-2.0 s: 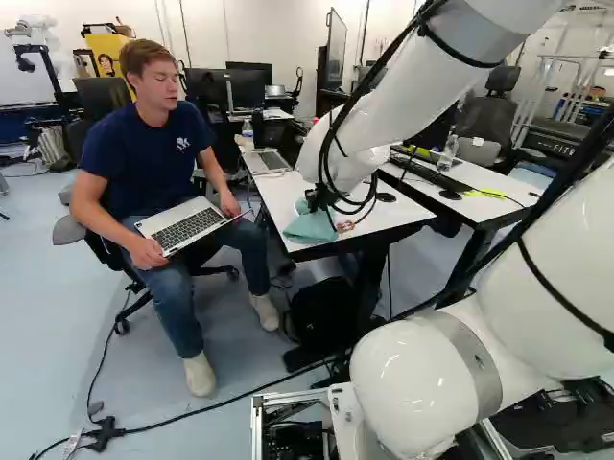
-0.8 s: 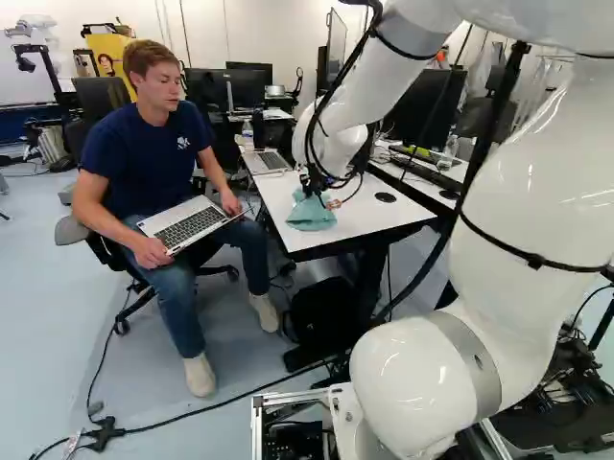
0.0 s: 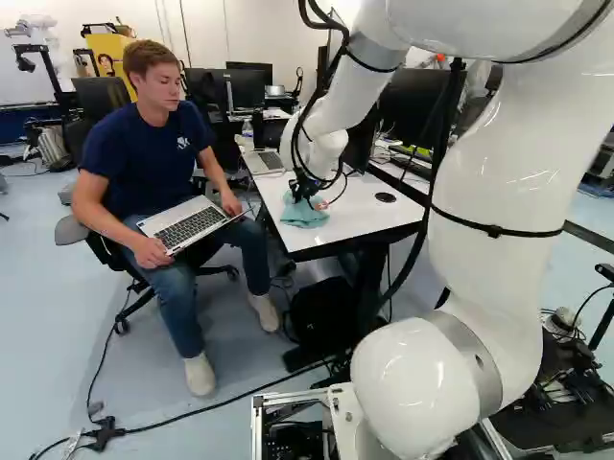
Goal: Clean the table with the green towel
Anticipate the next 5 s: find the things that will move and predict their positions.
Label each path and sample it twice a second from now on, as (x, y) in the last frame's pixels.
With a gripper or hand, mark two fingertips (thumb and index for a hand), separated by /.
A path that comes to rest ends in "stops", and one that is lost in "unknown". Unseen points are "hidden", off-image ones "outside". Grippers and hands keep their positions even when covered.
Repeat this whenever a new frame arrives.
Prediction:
green towel: (304, 211) (304, 211) (303, 210) (300, 213) (303, 216) (312, 219) (313, 214) (310, 212) (303, 217) (304, 223) (313, 226)
robot's right gripper: (296, 202)/(299, 202) (296, 204)/(299, 203) (296, 204)/(299, 204) (287, 205)/(291, 205) (293, 212)/(297, 211) (308, 213)/(311, 213) (313, 207)/(316, 207) (301, 203)/(304, 203) (292, 209)/(296, 209) (294, 217)/(298, 217) (309, 216)/(312, 216)

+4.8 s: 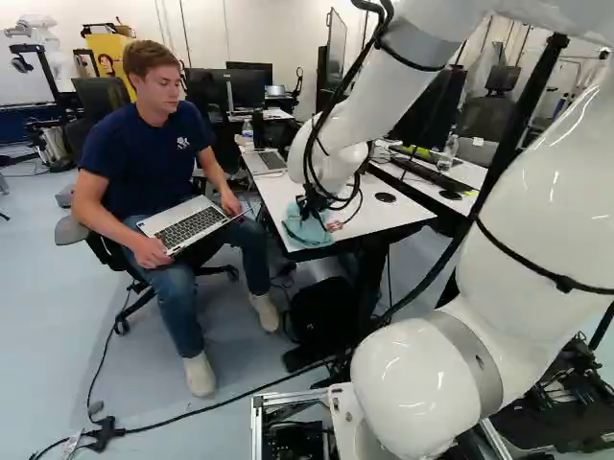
green towel: (308, 227) (319, 224) (329, 218) (329, 218) (335, 217) (345, 214) (351, 207) (354, 200) stops
robot's right gripper: (302, 219)/(306, 219) (318, 209)/(322, 209) (328, 203)/(332, 203) (328, 202)/(332, 202) (333, 202)/(337, 202) (346, 199)/(350, 199) (352, 192)/(355, 193) (354, 184)/(358, 184) (348, 183)/(365, 184) (339, 178)/(374, 181) (330, 175)/(367, 177)

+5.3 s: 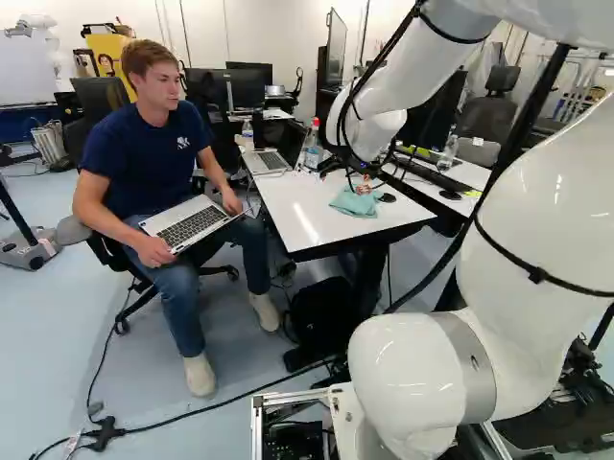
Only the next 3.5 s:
hand on the left: (169, 248)/(177, 258) (169, 248)/(177, 258) (169, 248)/(177, 258) (169, 248)/(177, 258) (169, 248)/(177, 258) (162, 243)/(171, 254) (151, 235)/(160, 247) (144, 230)/(154, 243)
robot's right gripper: (323, 178)/(361, 179) (313, 182)/(352, 182) (312, 182)/(351, 182) (312, 185)/(351, 185) (313, 190)/(352, 189) (314, 196)/(353, 195) (315, 203)/(355, 201) (316, 207)/(357, 205)

